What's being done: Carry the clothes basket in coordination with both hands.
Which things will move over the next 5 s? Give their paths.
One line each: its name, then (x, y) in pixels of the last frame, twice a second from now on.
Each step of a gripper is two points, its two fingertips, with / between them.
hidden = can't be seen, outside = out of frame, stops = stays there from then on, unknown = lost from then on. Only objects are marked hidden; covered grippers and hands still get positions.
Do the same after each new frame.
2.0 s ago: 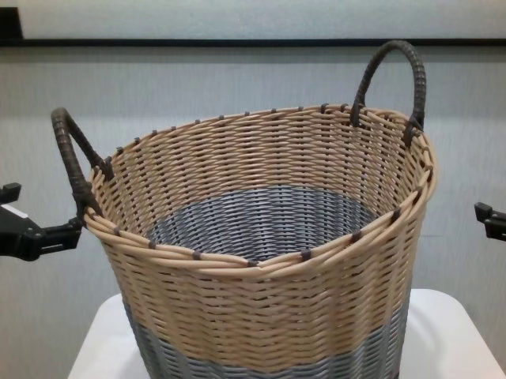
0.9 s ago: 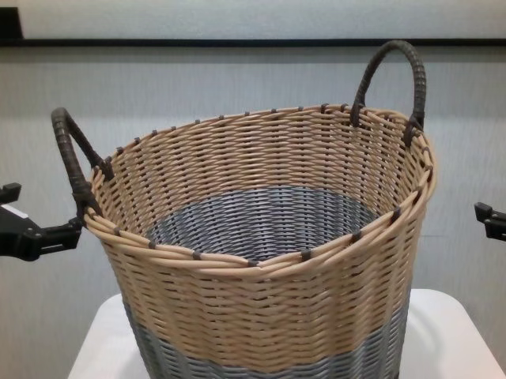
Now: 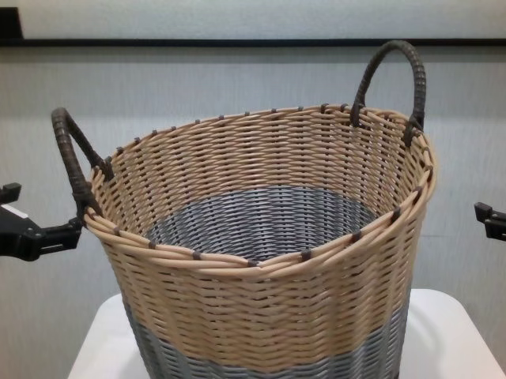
robot's left gripper: (21, 172)/(80, 204) (21, 172)/(80, 204) (21, 172)/(80, 204) (21, 172)/(80, 204) (14, 171)/(74, 202) outside/(40, 192) outside/(10, 158) outside/(46, 119) (20, 85)/(84, 95) (25, 99)/(89, 99) (52, 121)/(114, 122)
robot's right gripper: (475, 209)/outside (475, 209)/outside (475, 209)/outside (474, 211)/outside (477, 224)/outside (495, 224)/outside outside outside outside (501, 43)/outside (490, 37)/outside

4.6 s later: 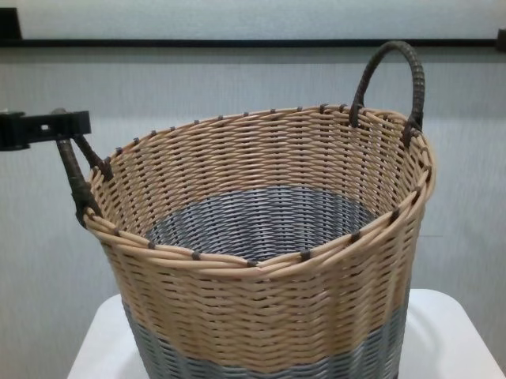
robot's left gripper: (29, 105)/(93, 104) (55, 124)/(117, 125) (46, 124)/(109, 129) (38, 122)/(101, 126) stops
robot's right gripper: (498, 40)/outside (489, 38)/outside (477, 44)/outside (449, 51)/outside (417, 61)/(474, 58) (395, 72)/(450, 68) (378, 77)/(431, 74) (363, 79)/(414, 75) (352, 83)/(402, 79) (348, 81)/(398, 77) (348, 81)/(398, 77)

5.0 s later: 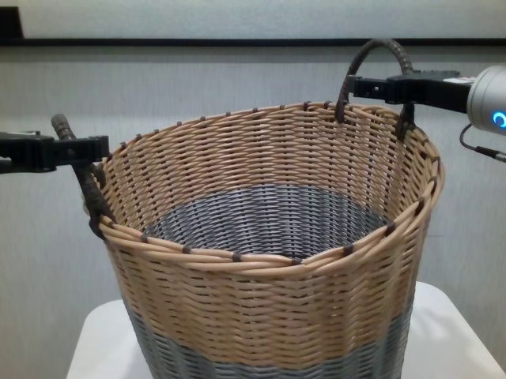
woven clothes basket: (266, 239) (266, 239) (266, 239) (265, 238) (257, 238) (254, 237) (248, 227) (240, 205) (241, 210) stops
robot's left gripper: (37, 122)/(100, 126) (37, 122)/(100, 126) (38, 122)/(99, 126) (45, 122)/(94, 125) (54, 123)/(82, 124) (67, 116)/(85, 117) (69, 82)/(83, 83) (60, 44)/(72, 45) (59, 43)/(72, 44) (60, 47)/(73, 48) (61, 48)/(73, 49)
robot's right gripper: (348, 81)/(398, 77) (348, 82)/(398, 77) (349, 82)/(399, 78) (351, 82)/(396, 78) (360, 81)/(387, 78) (372, 78)/(382, 77) (380, 59)/(383, 59) (383, 40)/(386, 40) stops

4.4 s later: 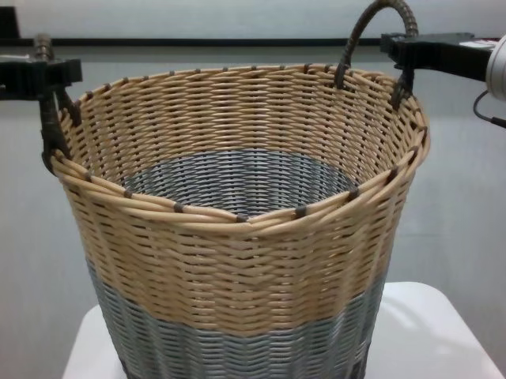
robot's left gripper: (60, 46)/(72, 47) (61, 48)/(73, 49) (61, 49)/(73, 50) (61, 49)/(73, 50) (61, 49)/(73, 50) (61, 49)/(73, 50) (61, 49)/(73, 50) (61, 49)/(73, 50) (61, 49)/(73, 50) (61, 50)/(73, 51) (61, 64)/(73, 65)

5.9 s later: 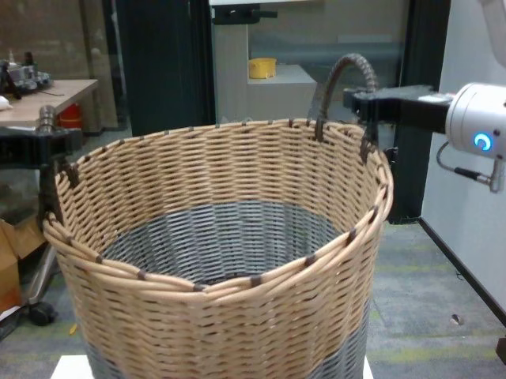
woven clothes basket: (221, 260) (209, 266) (213, 281) (213, 291) (213, 290) (214, 289) (213, 290) stops
robot's left gripper: (63, 115)/(74, 117) (63, 131)/(74, 134) (75, 156)/(86, 160) (80, 169)/(91, 173) (80, 170)/(91, 173) (81, 169)/(92, 172) (75, 175)/(86, 178) (69, 186)/(80, 190) (68, 191)/(80, 194) stops
robot's right gripper: (345, 95)/(348, 95) (336, 115)/(339, 114) (326, 130)/(329, 130) (320, 140)/(323, 139) (319, 139)/(323, 139) (320, 138)/(323, 138) (320, 138)/(324, 137) (320, 138)/(324, 137) (319, 142)/(322, 141) (317, 151)/(321, 150) (317, 152)/(320, 151)

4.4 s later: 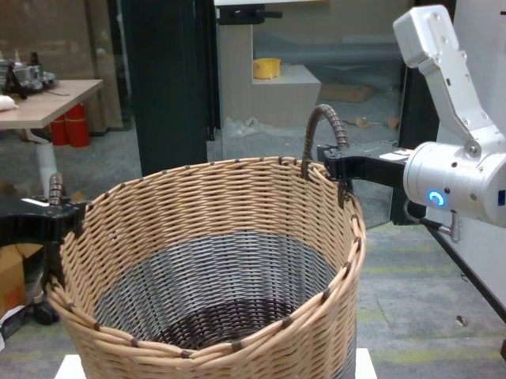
woven clothes basket: (212, 293) (212, 293) (212, 293) (213, 293) (213, 293) (213, 293) (213, 293) (213, 293) (209, 293) (178, 296) (83, 321)
robot's left gripper: (68, 191)/(79, 195) (68, 191)/(79, 195) (67, 190)/(82, 195) (60, 187)/(93, 197) (49, 183)/(102, 199) (35, 174)/(98, 190) (21, 123)/(88, 143) (12, 24)/(85, 53) outside outside/(82, 6) outside/(83, 11)
robot's right gripper: (317, 149)/(321, 149) (317, 152)/(320, 151) (313, 152)/(322, 150) (303, 153)/(327, 148) (295, 153)/(336, 145) (299, 141)/(348, 131) (314, 111)/(364, 104) (329, 58)/(382, 56) (341, 11)/(395, 16) (339, 14)/(393, 18) (337, 19)/(391, 23)

